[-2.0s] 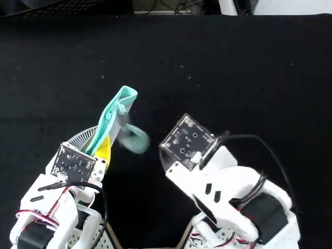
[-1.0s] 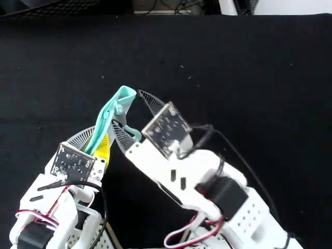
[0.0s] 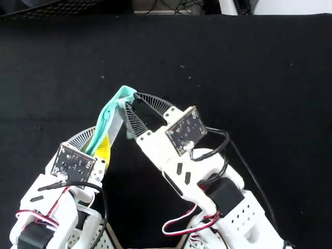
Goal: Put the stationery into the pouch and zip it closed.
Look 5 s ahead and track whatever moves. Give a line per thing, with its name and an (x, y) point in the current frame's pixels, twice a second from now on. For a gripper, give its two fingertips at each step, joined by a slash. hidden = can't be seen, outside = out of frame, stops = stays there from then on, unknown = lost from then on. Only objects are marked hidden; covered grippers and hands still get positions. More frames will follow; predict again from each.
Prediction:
left gripper: (102, 126)/(107, 130) (102, 125)/(107, 130) (101, 125)/(106, 129) (103, 125)/(108, 129) (105, 125)/(110, 130) (106, 125)/(111, 129) (106, 125)/(110, 129) (106, 125)/(110, 130) (96, 119)/(106, 120) (94, 121)/(111, 124) (95, 126)/(119, 132)
right gripper: (126, 102)/(134, 93) (124, 101)/(132, 92) (118, 101)/(126, 90) (122, 98)/(128, 89) (126, 95)/(130, 87) (129, 91)/(133, 83) (129, 84)/(134, 77) (141, 79)/(145, 74) (143, 76)/(148, 72) (135, 83)/(140, 79) (125, 93)/(131, 88)

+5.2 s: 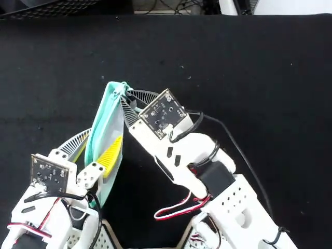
translucent pouch with mint trim: (104, 145) (104, 144) (104, 143) (104, 143) (102, 143) (100, 142) (100, 141) (100, 140) (101, 140) stops
left gripper: (95, 128)/(122, 135) (93, 129)/(101, 129) (93, 129)/(102, 129) (93, 129)/(101, 130) (92, 128)/(100, 129) (91, 127)/(98, 129) (92, 127)/(99, 129) (92, 128)/(99, 129) (93, 128)/(100, 129) (95, 128)/(102, 129) (96, 128)/(103, 130)
right gripper: (121, 97)/(127, 91) (126, 92)/(132, 87) (141, 80)/(145, 77) (130, 93)/(136, 87) (123, 102)/(130, 93) (118, 107)/(128, 96) (118, 117)/(132, 100) (119, 117)/(129, 105) (135, 98)/(142, 91) (163, 73)/(169, 69) (178, 59)/(183, 56)

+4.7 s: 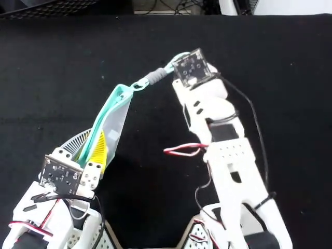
translucent pouch with mint trim: (102, 139) (102, 138) (105, 137) (106, 135) (107, 133) (101, 132) (94, 130) (81, 124) (61, 111) (53, 103) (79, 111)
left gripper: (96, 128)/(103, 130) (97, 128)/(103, 130) (99, 127)/(105, 129) (98, 128)/(105, 129) (97, 128)/(104, 128) (88, 126)/(95, 126) (78, 124)/(86, 123) (68, 116)/(76, 115) (56, 100)/(63, 100) (57, 90)/(65, 91) (93, 95)/(106, 98)
right gripper: (178, 63)/(183, 60) (179, 56)/(184, 52) (185, 55)/(190, 52) (195, 54)/(200, 50) (203, 54)/(208, 51) (200, 81)/(205, 78) (196, 108)/(202, 105) (195, 125)/(202, 121) (199, 128)/(204, 125) (201, 131)/(206, 128) (201, 131)/(206, 128)

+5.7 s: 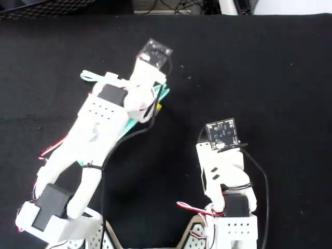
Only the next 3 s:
translucent pouch with mint trim: (113, 122) (130, 145) stops
left gripper: (140, 101)/(160, 106) (123, 105)/(141, 95) (70, 114)/(79, 112) (53, 145)/(58, 145) (61, 154)/(66, 154) (65, 156)/(70, 156) (65, 157)/(71, 157)
right gripper: (201, 131)/(206, 128) (201, 131)/(206, 128) (199, 133)/(205, 129) (198, 142)/(204, 139) (220, 151)/(226, 150) (233, 153)/(239, 153) (235, 153)/(241, 153)

